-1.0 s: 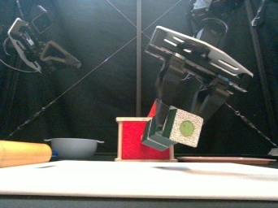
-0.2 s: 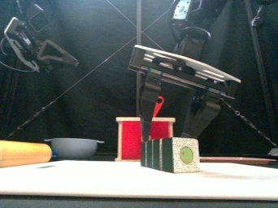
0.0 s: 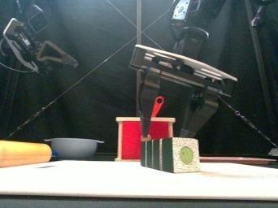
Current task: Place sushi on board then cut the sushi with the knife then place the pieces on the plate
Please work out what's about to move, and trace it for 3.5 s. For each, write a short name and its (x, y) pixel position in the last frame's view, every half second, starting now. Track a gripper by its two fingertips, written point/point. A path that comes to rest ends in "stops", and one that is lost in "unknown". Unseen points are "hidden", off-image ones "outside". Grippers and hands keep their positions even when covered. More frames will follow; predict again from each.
robot's right gripper: (141, 126)/(178, 137) (158, 96)/(183, 107) (168, 92)/(180, 96) (170, 90)/(175, 94) (162, 94)/(163, 98) (150, 95)/(150, 101) (154, 103)/(154, 110) (154, 108)/(154, 113)

